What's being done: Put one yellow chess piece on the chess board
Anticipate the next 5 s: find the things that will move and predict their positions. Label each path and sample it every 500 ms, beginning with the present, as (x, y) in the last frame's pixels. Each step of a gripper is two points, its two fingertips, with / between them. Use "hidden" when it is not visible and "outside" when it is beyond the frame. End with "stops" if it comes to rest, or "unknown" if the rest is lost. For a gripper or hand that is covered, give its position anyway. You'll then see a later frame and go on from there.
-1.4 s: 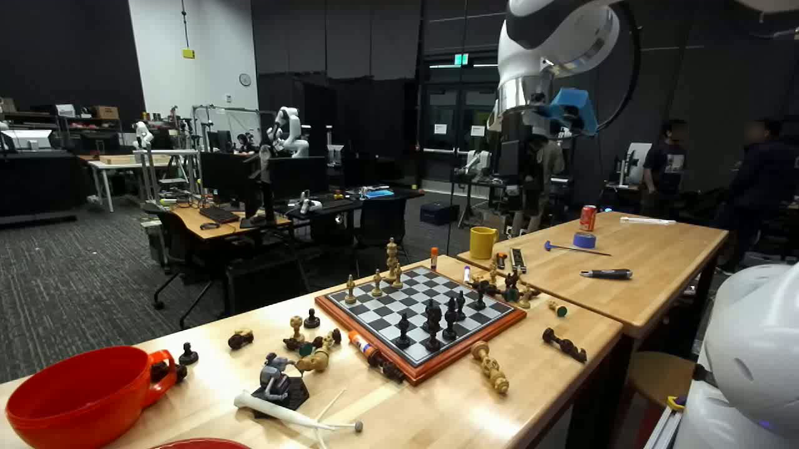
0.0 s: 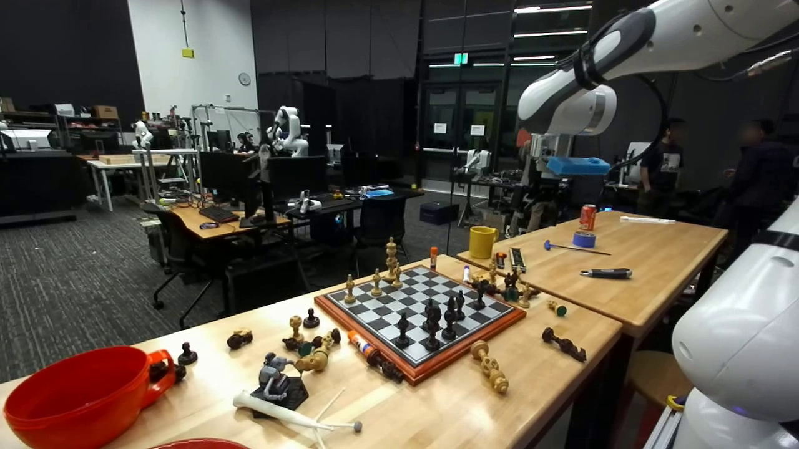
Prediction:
yellow wooden chess pawn: (524, 298) (524, 298) (524, 298) (524, 298) (524, 298) (524, 298) (524, 298) (522, 297) (518, 291) (512, 281) (500, 271)
gripper: (550, 228)/(522, 230) (547, 235)/(519, 238) (542, 246)/(514, 249) (542, 261)/(513, 264) (541, 272)/(512, 276) (543, 282)/(514, 287) (540, 290)/(519, 294) (533, 293)/(526, 295) (521, 276)/(513, 278) (515, 269)/(507, 270) (506, 268)/(499, 270)

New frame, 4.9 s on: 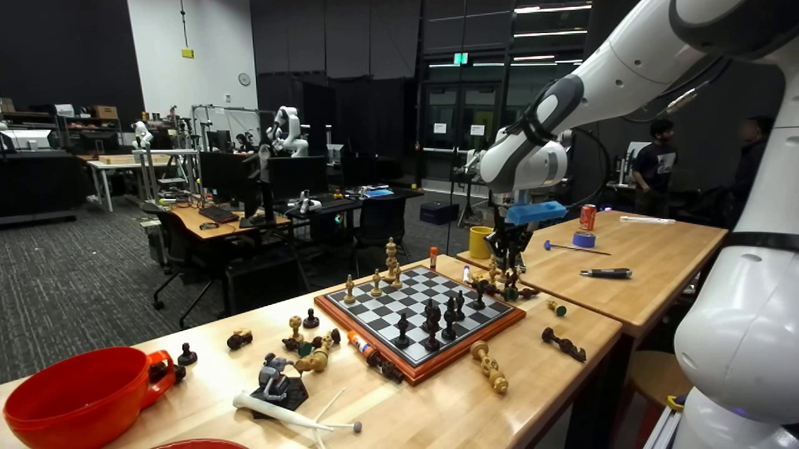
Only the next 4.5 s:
yellow wooden chess pawn: (507, 273) (458, 263) (437, 261) (431, 264) (426, 268) stops
gripper: (511, 270)/(503, 271) (462, 259)/(455, 261) (444, 255)/(437, 257) (438, 259)/(431, 261) (431, 263)/(424, 265) (427, 264)/(420, 267) (431, 264)/(420, 268) (440, 252)/(416, 260) (464, 228)/(439, 233) (497, 214)/(477, 218)

